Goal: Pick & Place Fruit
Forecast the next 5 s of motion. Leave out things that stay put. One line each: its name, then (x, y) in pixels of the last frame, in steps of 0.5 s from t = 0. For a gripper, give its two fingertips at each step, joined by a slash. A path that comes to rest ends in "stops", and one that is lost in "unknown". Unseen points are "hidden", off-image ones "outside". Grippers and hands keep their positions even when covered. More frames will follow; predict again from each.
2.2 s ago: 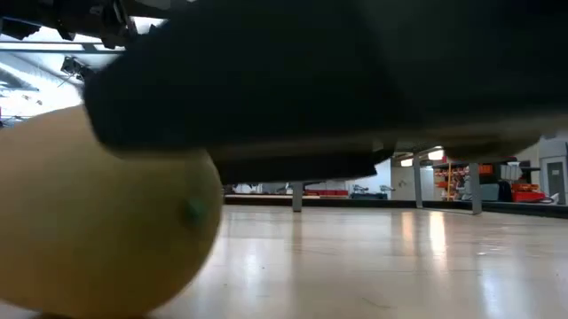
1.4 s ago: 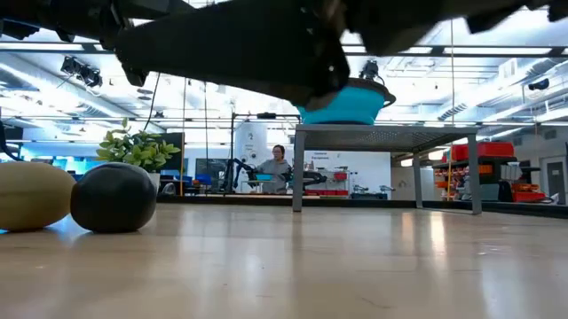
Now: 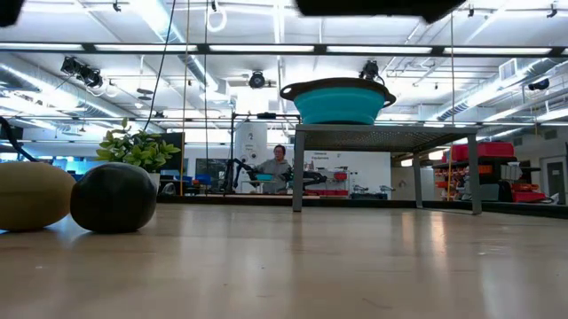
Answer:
yellow lemon-like fruit: hidden hidden hidden hidden hidden hidden hidden (31, 202) (22, 213) hidden hidden
robot's right gripper: outside/(299, 8) outside/(341, 12) outside/(348, 27) outside/(348, 28) outside/(348, 30) outside/(348, 30) outside outside outside outside outside

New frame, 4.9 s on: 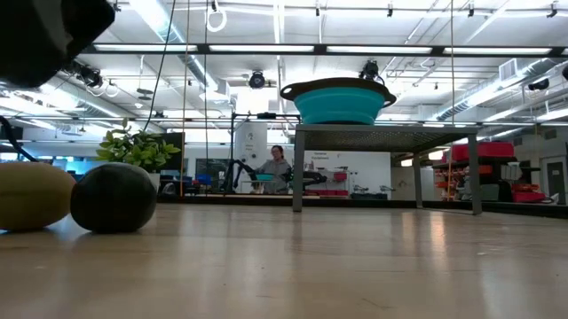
yellow lemon-like fruit: hidden hidden hidden (1, 216) (10, 211) (39, 200) (68, 190) (102, 151) (266, 27) (342, 5) hidden
robot's left gripper: outside outside outside outside outside (61, 199)/outside (47, 312)/outside (37, 255)/outside (245, 91)/(214, 30) (323, 30)/(340, 14) (313, 42)/(326, 30)

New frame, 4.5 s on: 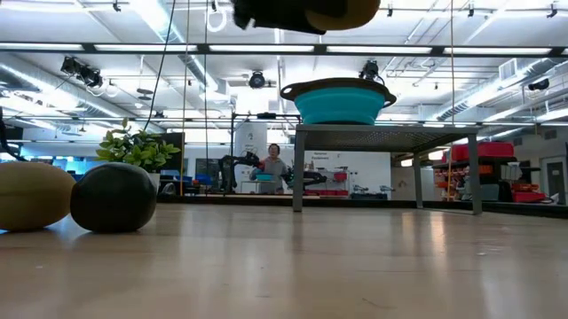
robot's left gripper: (323, 30)/(340, 14) (313, 42)/(326, 30) (300, 66)/(314, 55) (301, 62)/(317, 49) (263, 40)/(266, 8) (135, 6)/outside (31, 33)/outside (22, 18)/outside (40, 37)/outside (48, 100)/(4, 75) (37, 152)/(12, 143)
robot's right gripper: outside outside outside outside outside outside/(533, 77) (443, 17)/(399, 64) outside/(373, 62) outside/(384, 62) outside/(384, 62) outside/(385, 64)

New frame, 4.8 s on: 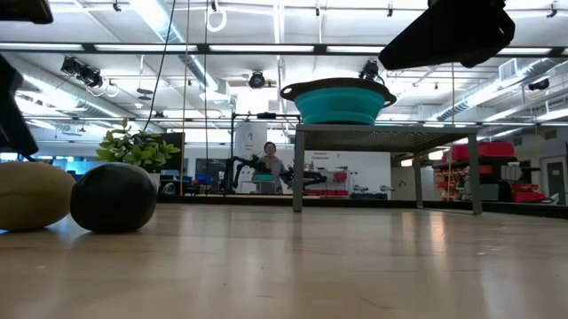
yellow oval fruit: (24, 196) (28, 195) (32, 195) (36, 191) (37, 179) (39, 166) (191, 55) (277, 40) (302, 38) (319, 43) hidden
robot's left gripper: (32, 150)/outside (48, 165)/(37, 159) (52, 185)/(52, 190) (60, 187)/(63, 193) (60, 188)/(61, 194) (59, 166)/(50, 167) (205, 37)/(220, 28) (280, 46)/(297, 35) (299, 42)/(314, 32) (315, 37)/(331, 26) (320, 54)/(341, 42)
robot's right gripper: outside/(385, 63) outside/(385, 64) (438, 1)/(387, 74) outside/(387, 73) outside/(387, 73) outside/(387, 73) outside/(400, 66) outside/(418, 56) outside/(419, 59) outside/(416, 58) outside/(417, 58)

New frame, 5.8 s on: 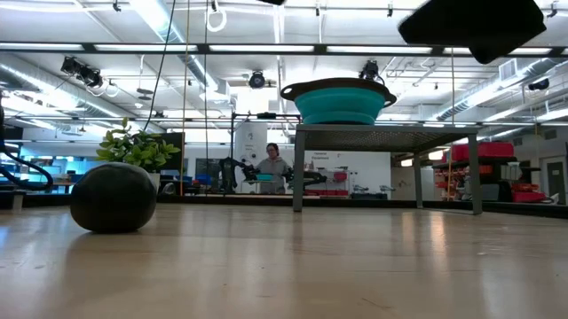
dark avocado: (114, 198) (114, 198) (114, 198) (114, 198) (114, 198) (114, 198) (114, 198) (114, 198) (141, 176) (175, 149) (209, 122)
robot's left gripper: (284, 4)/outside outside (55, 22)/outside (7, 67)/outside (34, 131)/outside (123, 92)/(69, 72) (158, 147)/(132, 151) (142, 191)/(122, 197) (139, 194)/(122, 201) (135, 197)/(123, 202) (193, 150)/(191, 145)
robot's right gripper: outside/(408, 38) outside/(386, 21) outside/(333, 56) outside/(321, 65) outside/(322, 66) (334, 1)/(322, 67) outside/(322, 67) outside/(324, 66) outside/(324, 67) outside/(324, 66) outside/(358, 1)

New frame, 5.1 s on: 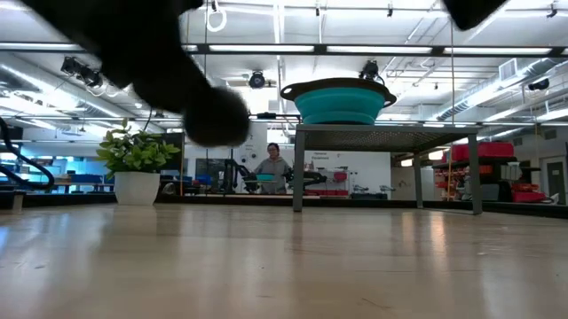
dark avocado: (216, 117) (315, 41) (327, 38) (326, 54) (327, 66) hidden hidden hidden hidden hidden hidden
robot's left gripper: (220, 128)/(223, 120) (332, 31)/(349, 23) (322, 39)/(335, 29) (328, 64)/(340, 57) (325, 75)/(339, 67) (326, 68)/(340, 56) (306, 24)/(309, 6) (237, 26)/(232, 10) (171, 9)/(170, 8) outside (125, 1)/(125, 1)
robot's right gripper: outside outside outside/(416, 51) (367, 41)/(357, 83) (353, 38)/(351, 84) (358, 45)/(356, 90) (379, 28)/(381, 61) (408, 6)/(407, 15) (442, 22)/(442, 23) (493, 47)/(492, 48) (528, 89)/(526, 90)

